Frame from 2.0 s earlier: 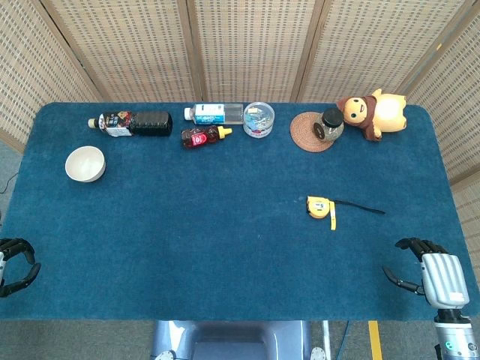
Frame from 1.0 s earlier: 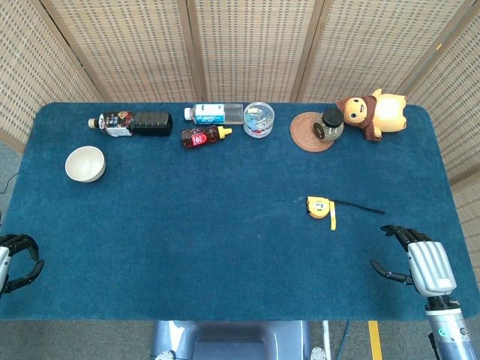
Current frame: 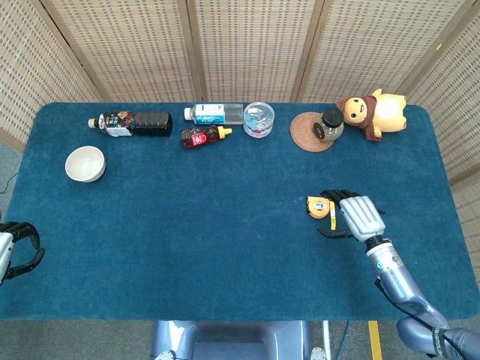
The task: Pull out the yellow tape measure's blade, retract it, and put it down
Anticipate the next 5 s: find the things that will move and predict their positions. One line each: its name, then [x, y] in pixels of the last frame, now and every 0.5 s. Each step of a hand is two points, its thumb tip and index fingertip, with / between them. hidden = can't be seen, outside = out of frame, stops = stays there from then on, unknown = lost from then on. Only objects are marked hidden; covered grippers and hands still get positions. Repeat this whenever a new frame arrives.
yellow tape measure: [319, 207] [319, 207] [319, 207] [319, 207] [319, 209] [320, 211] [323, 212] [325, 212] [328, 211] [317, 218] [303, 229]
left robot hand: [44, 249]/[38, 247] [46, 242]/[40, 241] [45, 240]/[39, 239] [40, 242]/[34, 242] [36, 244]/[30, 243] [36, 244]/[30, 243] [36, 244]/[30, 243] [37, 244]/[31, 243] [41, 243]/[35, 242] [67, 239]/[61, 238] [116, 231]/[112, 228]
right robot hand: [317, 229]/[320, 193] [310, 222]/[313, 190] [307, 219]/[312, 189] [309, 219]/[315, 191] [308, 218]/[316, 194] [308, 218]/[317, 198] [313, 220]/[319, 200] [317, 222]/[323, 200] [319, 221]/[326, 199] [307, 228]/[313, 205] [294, 240]/[299, 215]

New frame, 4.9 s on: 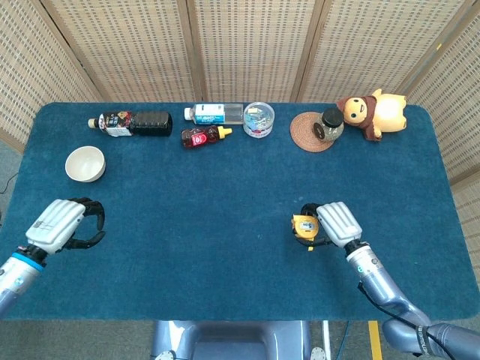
yellow tape measure: [305, 227] [295, 238] [287, 245] [282, 247] [279, 247] [278, 247] [278, 247] [279, 246] [280, 244] [282, 241] [286, 238]
left robot hand: [104, 232]/[100, 229] [163, 227]/[160, 223] [203, 229]/[202, 224] [230, 234]/[223, 230] [242, 233]/[235, 230] [252, 234]/[247, 230] [260, 236]/[257, 231] [264, 236]/[262, 232] [267, 236]/[265, 232] [266, 235]/[265, 231] [264, 233]/[264, 230]
right robot hand: [296, 238]/[301, 213] [287, 251]/[290, 223] [279, 258]/[282, 230] [274, 260]/[277, 232] [271, 260]/[274, 232] [270, 260]/[273, 232] [269, 260]/[272, 232] [270, 259]/[273, 231] [272, 258]/[274, 229] [274, 255]/[277, 226] [278, 252]/[281, 224]

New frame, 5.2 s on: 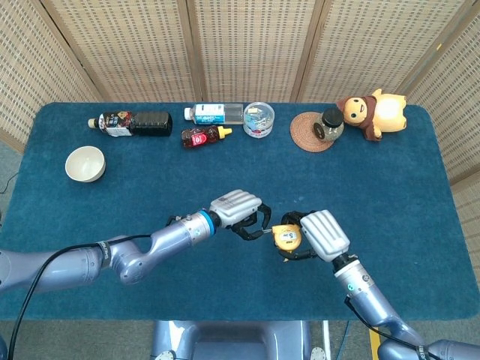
yellow tape measure: [287, 237] [296, 234] [307, 232] [314, 231] [320, 230] [324, 230] [321, 230] [310, 232] [302, 233] [303, 232] [310, 230]
left robot hand: [263, 232]/[263, 229] [251, 228]/[251, 225] [231, 225]/[231, 222] [206, 221]/[206, 219] [185, 219]/[185, 216] [170, 218]/[170, 214] [177, 218]/[177, 215] [208, 221]/[208, 219] [236, 227]/[237, 224] [239, 226]/[250, 211] [208, 216]/[223, 191]
right robot hand: [279, 250]/[282, 223] [287, 248]/[291, 220] [298, 245]/[302, 218] [305, 243]/[309, 216] [310, 243]/[315, 216] [315, 242]/[321, 215] [311, 243]/[317, 216] [300, 245]/[305, 217] [293, 246]/[297, 219] [294, 245]/[299, 218] [302, 242]/[307, 216]

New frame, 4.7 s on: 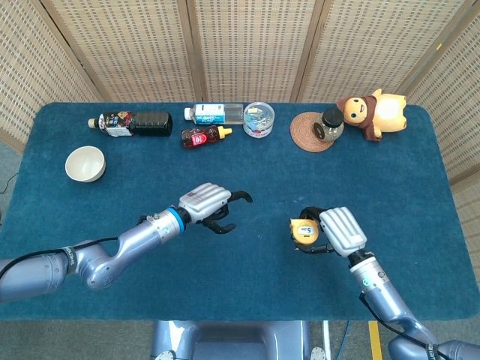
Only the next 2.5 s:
yellow tape measure: [305, 231] [314, 229] [317, 228] [313, 230] stops
left robot hand: [235, 225]/[252, 202] [190, 209]/[204, 184] [135, 213]/[146, 185] [91, 219]/[98, 189] [55, 224]/[56, 209] [32, 242]/[29, 240]
right robot hand: [296, 245]/[301, 217] [305, 240]/[311, 215] [308, 238]/[314, 215] [310, 239]/[313, 203] [326, 230]/[333, 207] [359, 235]/[371, 228]

